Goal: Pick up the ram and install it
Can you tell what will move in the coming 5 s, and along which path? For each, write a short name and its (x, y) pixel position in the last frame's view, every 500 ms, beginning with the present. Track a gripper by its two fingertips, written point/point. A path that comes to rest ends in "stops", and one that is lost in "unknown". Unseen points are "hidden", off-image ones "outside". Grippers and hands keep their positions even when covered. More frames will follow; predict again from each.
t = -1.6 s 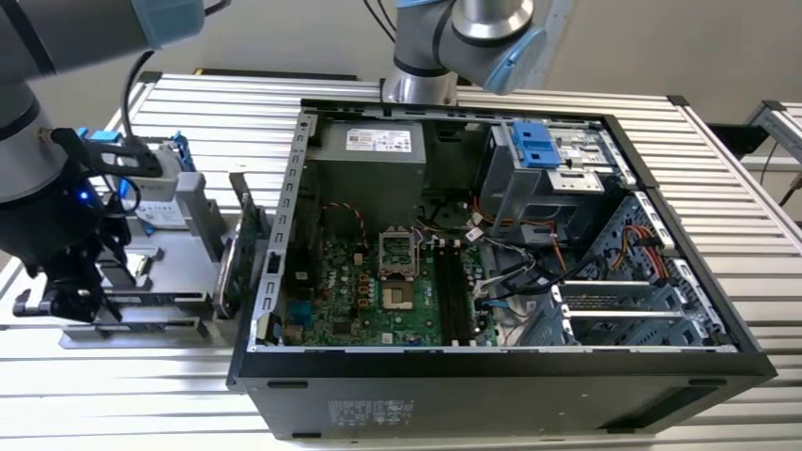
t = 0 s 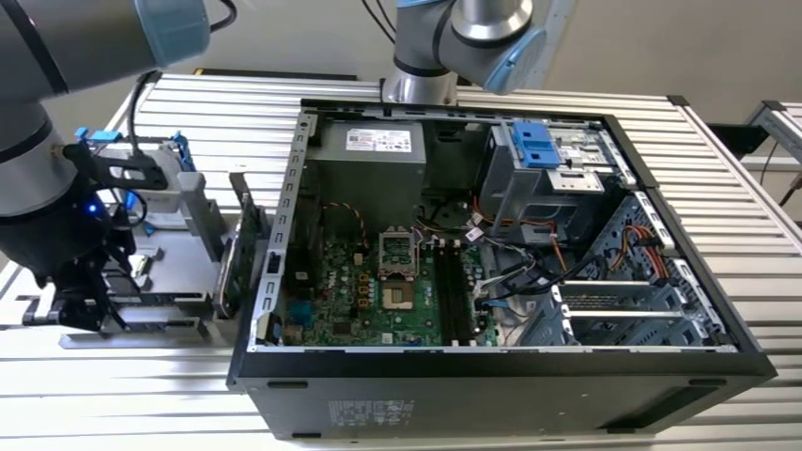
gripper: (132, 272)/(102, 344) (134, 275)/(104, 346) (136, 277)/(107, 348) (137, 279)/(109, 350) (139, 282)/(111, 352) (140, 284)/(112, 354) stops

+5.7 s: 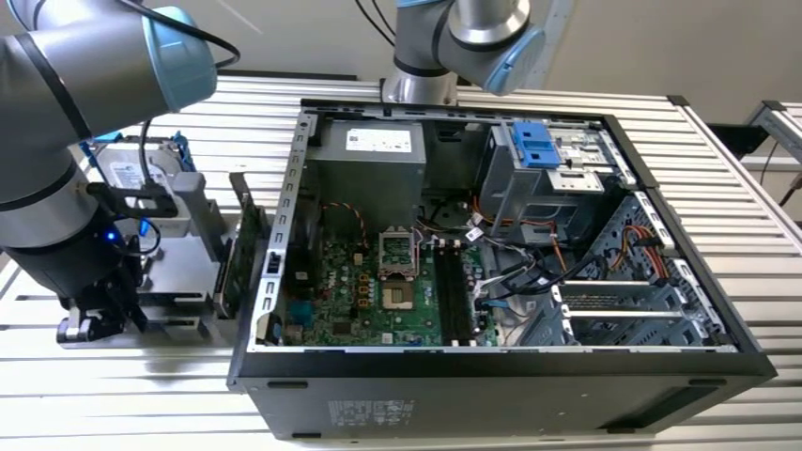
gripper: (143, 289)/(117, 358) (135, 327)/(135, 327) (135, 327)/(135, 327) (135, 327)/(135, 327) (135, 327)/(135, 327) (134, 326)/(134, 326) (133, 325)/(133, 325) (131, 322)/(131, 322) (129, 320)/(129, 320) stops

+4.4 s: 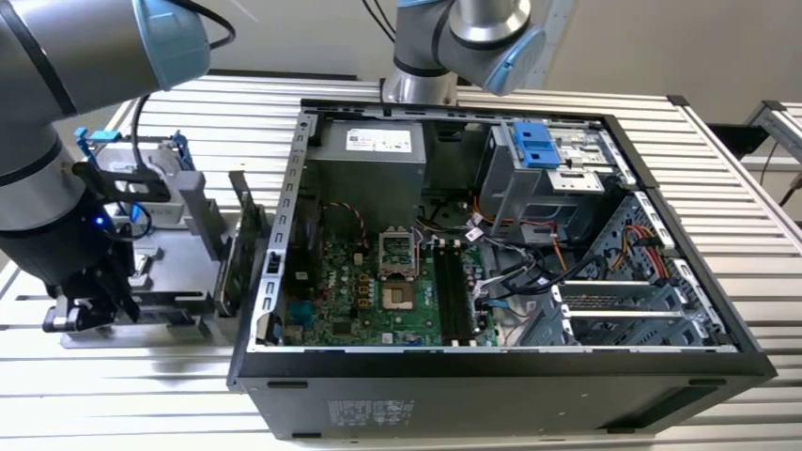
RAM stick: (128, 317) (127, 316) (126, 315) (125, 314) (123, 313) (122, 311) (120, 309) (118, 307) (117, 304) stops
gripper: (128, 319)/(128, 319) (126, 317)/(126, 317) (126, 316)/(126, 316) (125, 315)/(125, 315) (123, 314)/(123, 314) (122, 312)/(122, 312) (121, 310)/(121, 310) (119, 308)/(119, 308) (116, 305)/(116, 305) stops

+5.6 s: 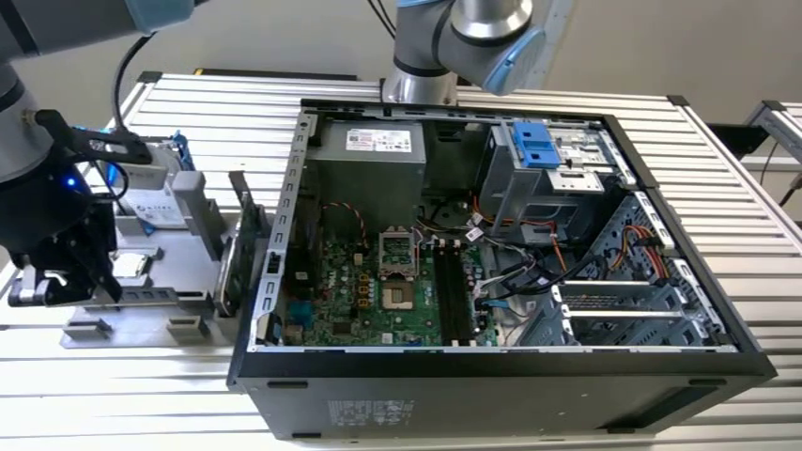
RAM stick: (112, 297) (109, 294) (107, 292) (104, 290) (102, 288) (100, 284) (98, 281) (95, 279) (93, 276) (89, 272) (86, 268)
gripper: (109, 297)/(109, 297) (107, 295)/(107, 295) (105, 292)/(105, 292) (102, 290)/(102, 290) (100, 287)/(100, 287) (98, 284)/(98, 284) (95, 282)/(95, 282) (93, 279)/(93, 279) (90, 275)/(90, 275) (87, 272)/(87, 272) (84, 268)/(84, 268)

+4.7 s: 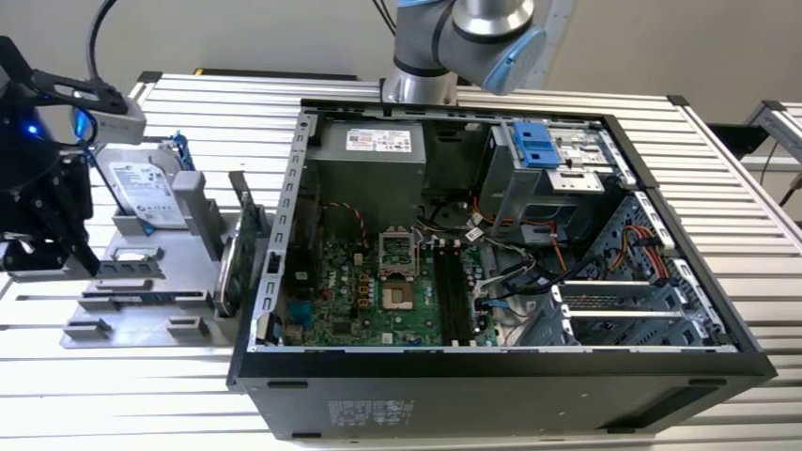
RAM stick: (88, 271) (85, 267) (82, 264) (79, 261) (76, 257) (74, 253) (71, 250) (68, 247) (65, 243) (63, 240) (60, 236)
gripper: (86, 271)/(86, 271) (83, 267)/(83, 267) (80, 263)/(80, 263) (76, 260)/(76, 260) (73, 256)/(73, 256) (70, 253)/(70, 253) (67, 249)/(67, 249) (65, 246)/(65, 246) (62, 243)/(62, 243) (58, 239)/(58, 239) (55, 235)/(55, 235)

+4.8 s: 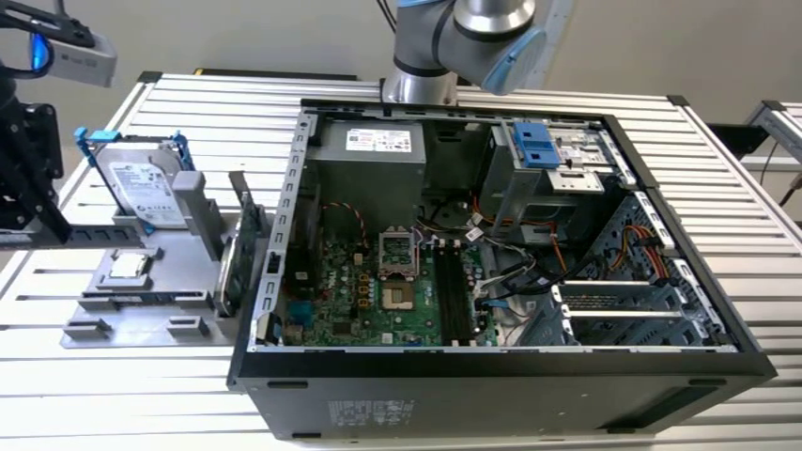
RAM stick: (61, 238) (58, 234) (54, 229) (50, 225) (46, 221) (42, 217) stops
gripper: (56, 237)/(56, 237) (53, 233)/(53, 233) (49, 229)/(49, 229) (46, 224)/(46, 224) (42, 221)/(42, 221) (39, 217)/(39, 217) (37, 214)/(37, 214) (35, 212)/(35, 212) (35, 212)/(35, 212) (36, 212)/(36, 212) (43, 212)/(43, 212)

